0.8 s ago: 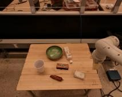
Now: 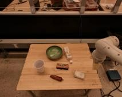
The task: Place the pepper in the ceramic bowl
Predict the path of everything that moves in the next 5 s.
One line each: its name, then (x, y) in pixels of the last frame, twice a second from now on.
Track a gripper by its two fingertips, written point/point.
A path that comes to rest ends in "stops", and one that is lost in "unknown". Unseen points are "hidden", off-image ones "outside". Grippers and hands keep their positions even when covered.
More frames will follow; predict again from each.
robot's right gripper: (94, 69)/(91, 57) (94, 69)/(91, 57) (94, 69)/(91, 57) (94, 69)/(91, 57) (94, 69)/(91, 57) (94, 69)/(91, 57) (83, 73)/(79, 62) (72, 80)/(68, 69) (68, 84)/(64, 73) (64, 85)/(59, 74) (62, 84)/(57, 73)

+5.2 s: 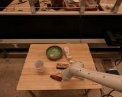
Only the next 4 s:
dark red pepper: (57, 78) (56, 78) (55, 78) (54, 78) (52, 70) (49, 53) (55, 45) (57, 46) (57, 48)
robot's right gripper: (61, 84)/(57, 73) (59, 82)/(55, 71) (59, 81)/(56, 73) (57, 77)/(56, 75) (55, 71)/(55, 70) (51, 49)/(51, 48) (59, 43)/(59, 42) (58, 48)/(58, 46) (59, 52)/(58, 44)

